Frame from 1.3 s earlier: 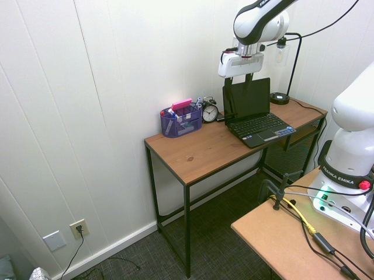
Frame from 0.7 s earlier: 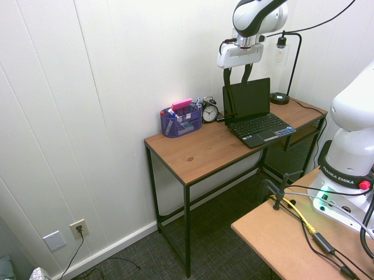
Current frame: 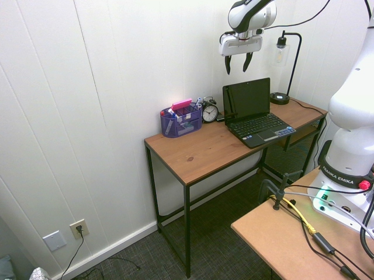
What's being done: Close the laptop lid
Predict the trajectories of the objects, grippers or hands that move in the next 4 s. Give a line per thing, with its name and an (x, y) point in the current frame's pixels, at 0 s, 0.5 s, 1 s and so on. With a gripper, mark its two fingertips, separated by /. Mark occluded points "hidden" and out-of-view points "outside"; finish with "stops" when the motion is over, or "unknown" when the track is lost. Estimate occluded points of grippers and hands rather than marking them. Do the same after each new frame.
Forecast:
black laptop: (255, 114) (255, 114) (255, 114) (255, 114) (256, 115) (256, 115) (257, 116) (259, 123) (261, 129)
robot gripper: (228, 74)/(244, 72) (230, 81)/(245, 80) (233, 85)/(245, 84) (238, 86)/(242, 86) (241, 91)/(244, 91) (245, 96)/(247, 96) (249, 102)/(251, 102) (253, 114)/(254, 114) (257, 126)/(258, 126)

